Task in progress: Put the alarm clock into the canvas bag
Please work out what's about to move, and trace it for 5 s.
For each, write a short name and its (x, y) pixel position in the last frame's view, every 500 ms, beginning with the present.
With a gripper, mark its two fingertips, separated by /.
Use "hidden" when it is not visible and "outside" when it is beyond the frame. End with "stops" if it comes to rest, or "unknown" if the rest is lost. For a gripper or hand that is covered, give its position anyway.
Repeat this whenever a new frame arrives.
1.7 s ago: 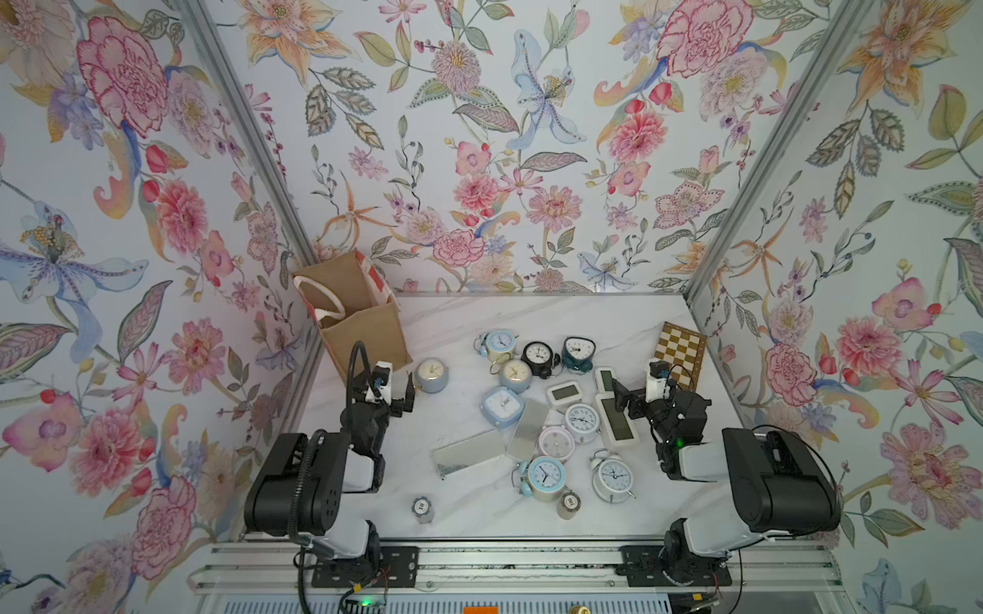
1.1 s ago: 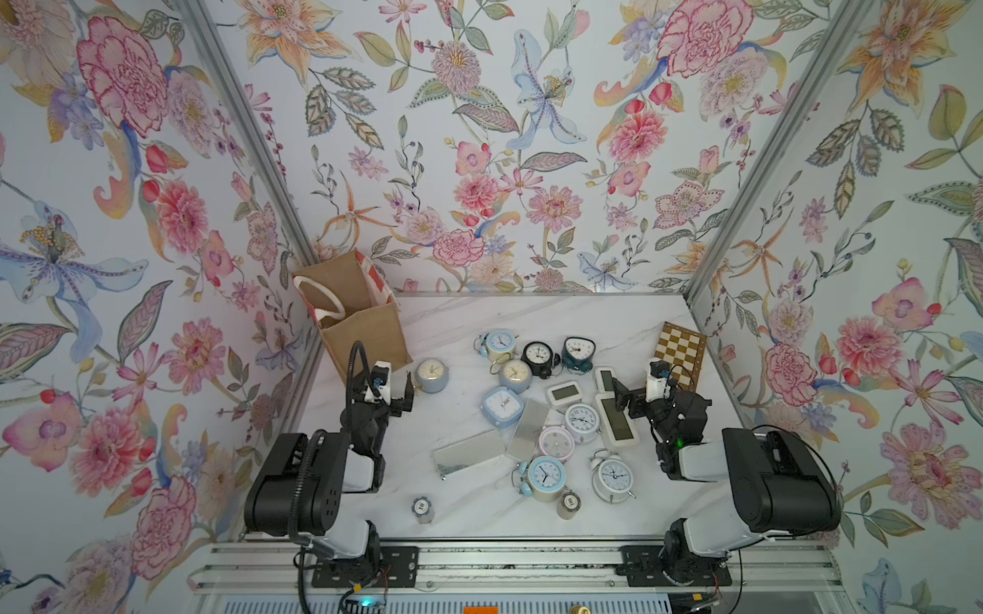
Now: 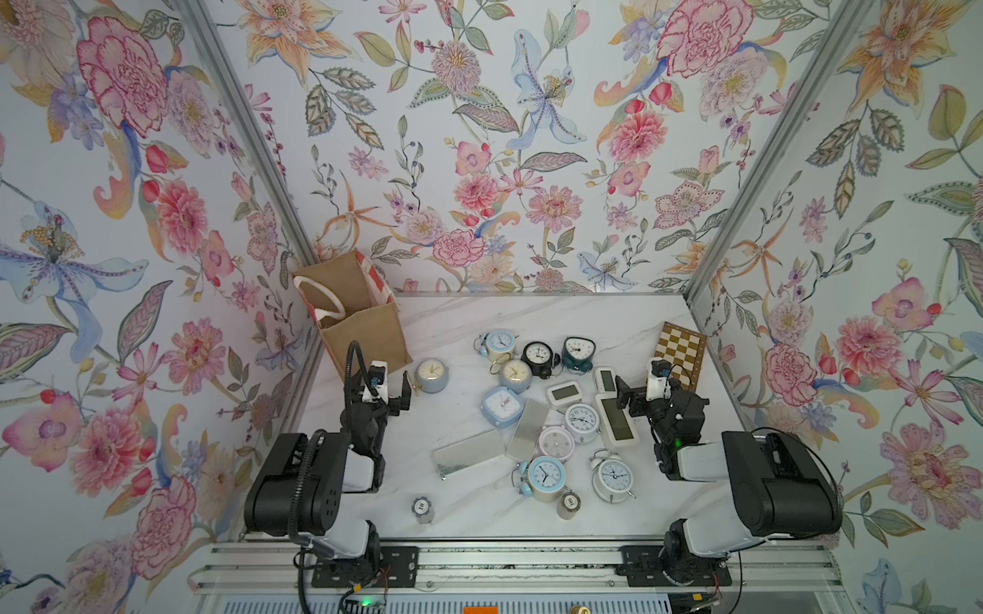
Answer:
robot's left gripper: (364, 369)/(403, 373) (362, 363)/(402, 367) (353, 359)/(395, 357) (361, 368)/(400, 365) (364, 396)/(399, 392) (364, 395)/(392, 392) (373, 399)/(397, 396) (376, 403)/(399, 400) (378, 404)/(400, 401) (372, 366)/(396, 363) (349, 276)/(377, 274)
robot's right gripper: (617, 378)/(654, 373) (615, 374)/(653, 368) (607, 366)/(646, 358) (602, 361)/(640, 352) (592, 369)/(628, 357) (589, 371)/(623, 358) (588, 374)/(622, 360) (586, 375)/(620, 360) (585, 375)/(619, 361) (585, 375)/(619, 359) (585, 369)/(620, 353)

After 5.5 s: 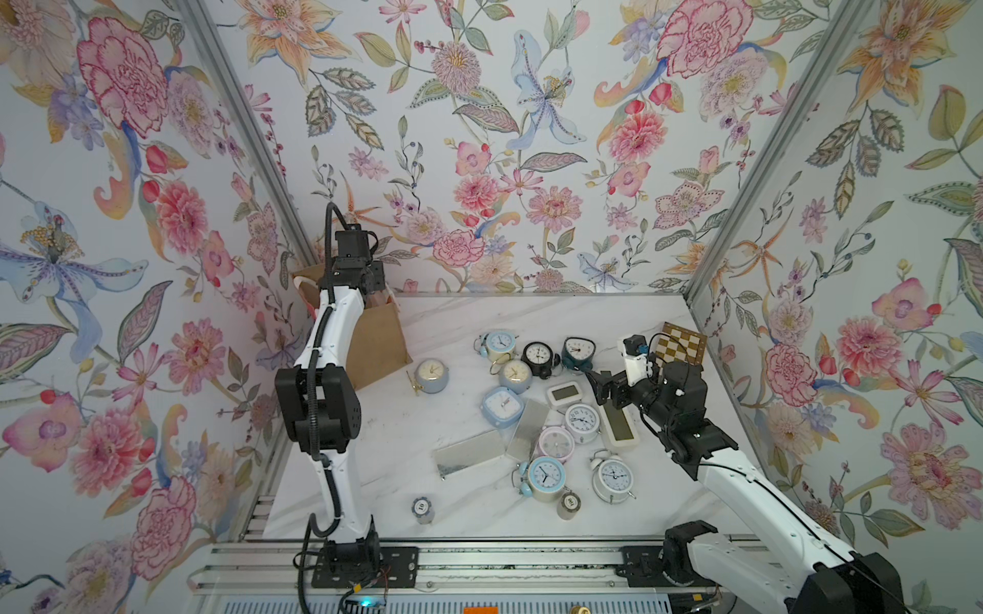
brown canvas bag: (355, 318) (355, 318) (355, 318) (369, 327) (357, 342) (382, 349) (443, 350) stops
grey-blue round alarm clock: (432, 375) (432, 375) (432, 375) (435, 379) (425, 386) (440, 390) (487, 396) stops
blue square alarm clock: (502, 405) (502, 405) (502, 405) (502, 405) (502, 405) (506, 406) (522, 410) stops
robot's left gripper: (347, 274)/(371, 272) (339, 289)/(360, 285) (360, 322)/(381, 320) (383, 365)/(403, 367) (357, 385)/(378, 388) (389, 384)/(407, 394) (440, 377)/(459, 392) (438, 334)/(467, 352) (419, 306)/(450, 325) (340, 284)/(380, 289) (376, 311)/(399, 313)
robot's right gripper: (586, 370)/(622, 353) (588, 370)/(623, 354) (587, 371)/(623, 354) (581, 373)/(615, 356) (579, 374)/(614, 356) (579, 374)/(614, 356) (582, 375)/(616, 357) (579, 372)/(614, 353) (563, 358)/(596, 336) (531, 350)/(561, 328) (508, 331)/(533, 322)

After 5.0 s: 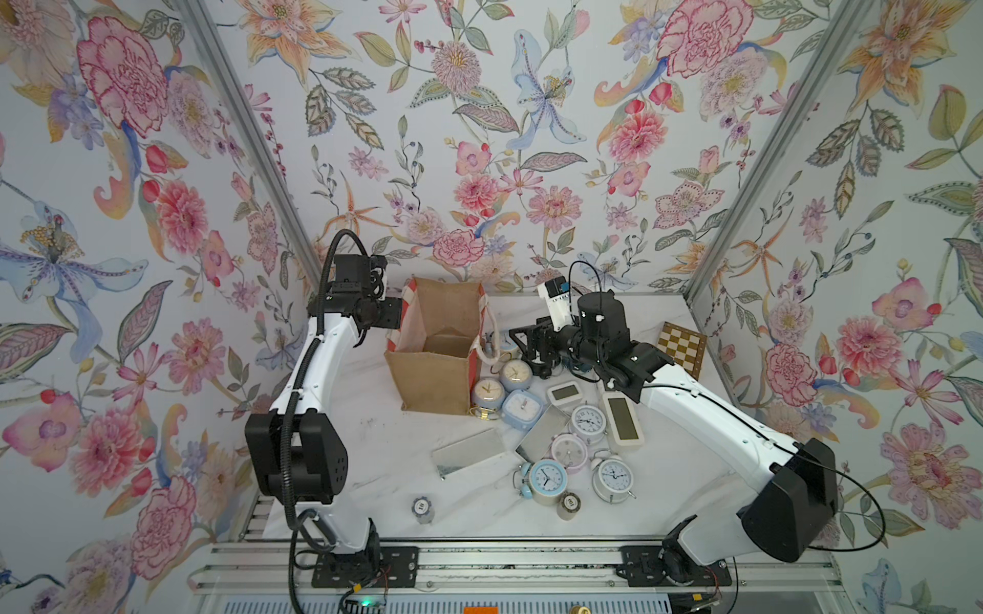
brown canvas bag: (438, 348) (435, 348) (422, 354) (419, 359) (424, 365) stops
robot's left gripper: (374, 310)/(398, 312) (393, 317)/(395, 317) (379, 312)/(380, 312) (384, 336)/(385, 336) (374, 320)/(387, 322) (379, 321)/(386, 322) (387, 324)/(388, 324) stops
robot's right gripper: (510, 333)/(536, 322) (474, 311)/(494, 310) (452, 326)/(453, 326) (455, 343)/(455, 343) (461, 342)/(477, 337) (487, 384)/(495, 360) (485, 448)/(476, 421) (475, 473)/(461, 447) (469, 471)/(454, 438) (473, 472)/(461, 444) (472, 472)/(463, 450)

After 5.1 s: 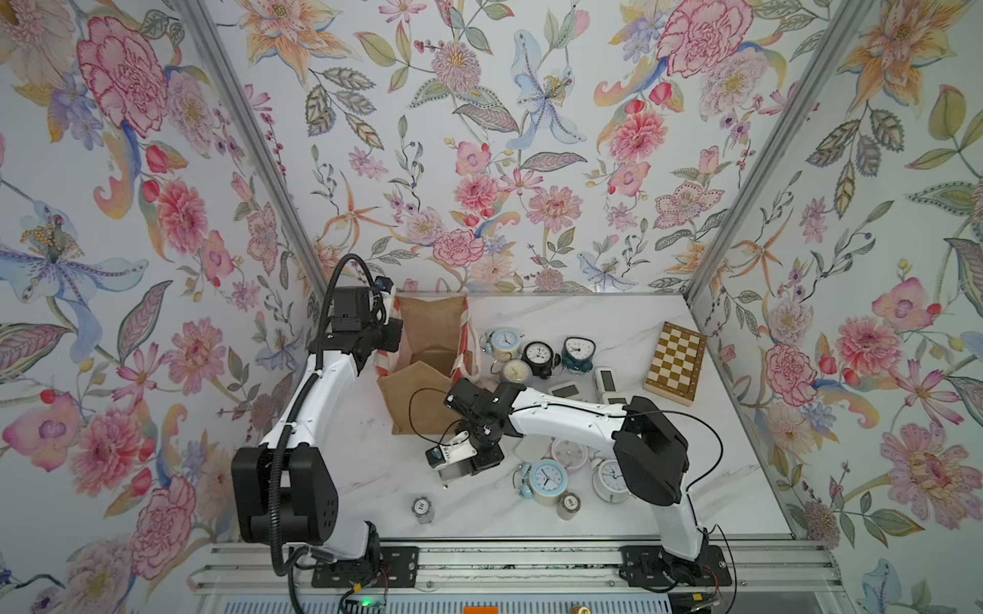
brown canvas bag: (424, 365) (426, 367) (427, 372) (427, 373) (427, 374) (427, 377) stops
long rectangular mirror clock: (468, 461) (455, 441) (442, 367) (432, 339) (430, 348) (426, 369) (422, 390) (427, 399) (435, 396) stops
robot's right gripper: (472, 472)/(462, 450) (462, 459)/(454, 431) (436, 383)/(439, 356) (422, 337)/(430, 316) (429, 363)/(434, 344) (431, 398)/(434, 379) (425, 410)/(429, 389) (426, 419)/(428, 394) (425, 410)/(430, 377) (439, 347)/(459, 327) (458, 346)/(466, 343)

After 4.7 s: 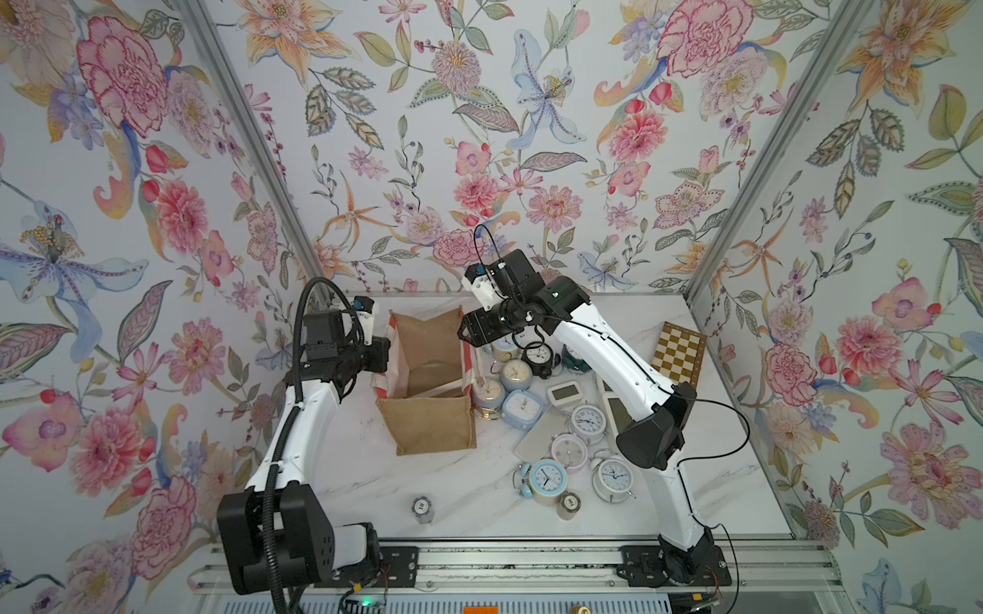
robot's left gripper: (388, 344)/(389, 344) (387, 345)/(387, 346) (376, 351)/(386, 352) (374, 329)/(389, 331) (385, 330)/(387, 330) stops
robot's right gripper: (458, 336)/(480, 326) (458, 355)/(459, 355) (461, 368)/(463, 368) (466, 359)/(487, 352) (498, 360)/(520, 354) (499, 390)/(520, 385) (490, 381)/(521, 382) (481, 383)/(509, 385) (470, 385)/(503, 385) (470, 392)/(505, 390) (469, 393)/(504, 391)

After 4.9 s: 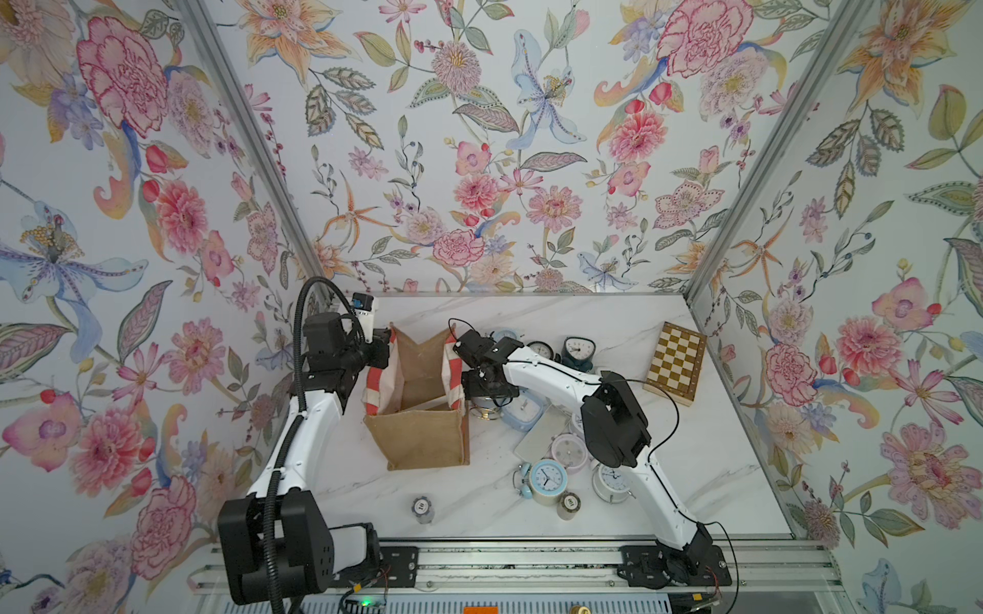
brown canvas bag: (418, 398) (418, 398) (419, 397) (421, 397) (422, 396) (422, 396) (422, 396) (426, 397) (431, 399) stops
grey-blue round alarm clock: (485, 399) (485, 399) (488, 375) (491, 350) (493, 325) (447, 355) (416, 378) hidden hidden hidden hidden
robot's right gripper: (470, 393)/(504, 391) (470, 393)/(502, 392) (475, 372)/(509, 372) (518, 348)/(554, 350) (478, 329)/(511, 318) (416, 367)/(433, 336) (416, 395)/(419, 357) (427, 409)/(422, 374) (445, 427)/(438, 395) (454, 432)/(447, 395) (447, 423)/(443, 385)

